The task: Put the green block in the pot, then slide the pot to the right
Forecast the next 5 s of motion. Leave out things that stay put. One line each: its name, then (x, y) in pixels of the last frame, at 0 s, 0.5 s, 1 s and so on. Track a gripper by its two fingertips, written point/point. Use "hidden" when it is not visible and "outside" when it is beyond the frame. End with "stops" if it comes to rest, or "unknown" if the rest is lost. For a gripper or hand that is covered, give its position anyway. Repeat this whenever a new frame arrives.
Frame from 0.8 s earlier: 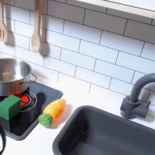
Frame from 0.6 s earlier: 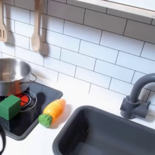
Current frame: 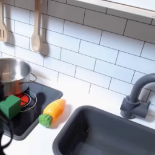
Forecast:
black robot gripper: outside outside outside (9, 116)/(0, 107) (10, 105)/(0, 97) (11, 101)/(0, 93) (13, 104)/(0, 96) (14, 110)/(0, 102) (17, 114)/(0, 106) (18, 118)/(0, 109) (17, 121)/(0, 112)

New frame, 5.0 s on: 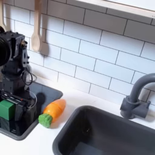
green block: (10, 108) (9, 108) (9, 106) (8, 90) (6, 72) (4, 57) (4, 57) (4, 66) (4, 73) (4, 76) (4, 76)
black robot gripper: (17, 121)/(0, 112) (15, 119)/(1, 113) (15, 117)/(1, 111) (13, 101)/(0, 95) (12, 82)/(0, 76) (10, 66)/(0, 61) (10, 65)/(0, 59) (12, 64)/(0, 58) (14, 66)/(0, 59) (15, 71)/(0, 63) (16, 80)/(0, 72)

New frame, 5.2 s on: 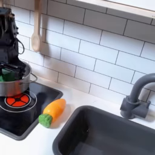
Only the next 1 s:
green block: (4, 77) (8, 85) (11, 90)
steel pot: (11, 77) (16, 83) (19, 87)
black robot gripper: (17, 84)/(0, 76) (21, 90)/(2, 82) (24, 95)/(4, 87)

